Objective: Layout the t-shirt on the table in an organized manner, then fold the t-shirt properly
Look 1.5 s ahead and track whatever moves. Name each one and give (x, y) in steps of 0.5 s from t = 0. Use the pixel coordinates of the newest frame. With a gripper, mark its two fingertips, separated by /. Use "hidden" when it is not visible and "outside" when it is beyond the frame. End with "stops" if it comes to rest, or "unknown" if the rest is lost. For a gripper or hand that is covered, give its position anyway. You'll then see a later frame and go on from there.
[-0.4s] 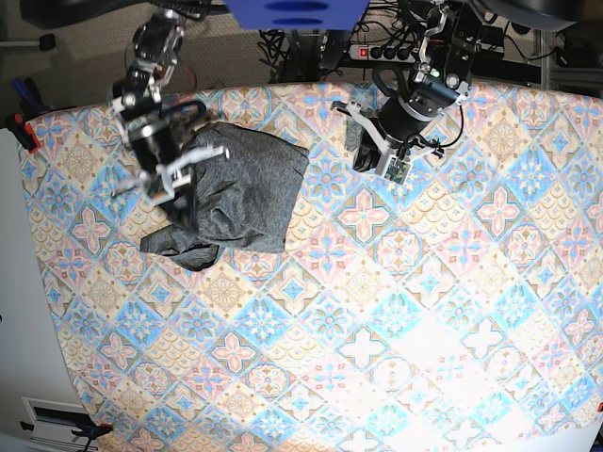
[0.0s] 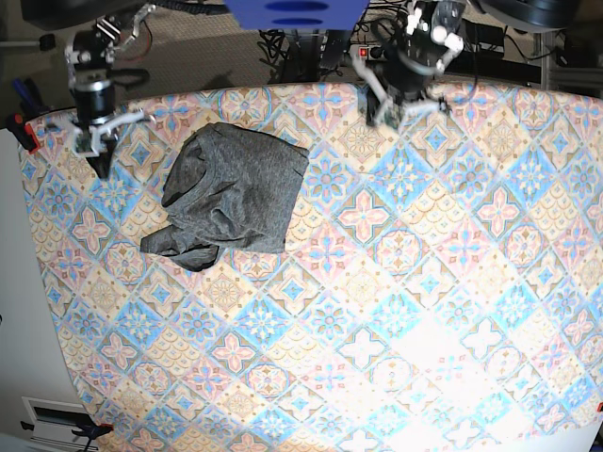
robot's left gripper: (375, 133)/(374, 132) (405, 71)/(404, 71) outside outside
robot's right gripper: (88, 144)/(88, 144) (55, 60)/(55, 60) (140, 11)/(140, 11) (169, 48)/(169, 48)

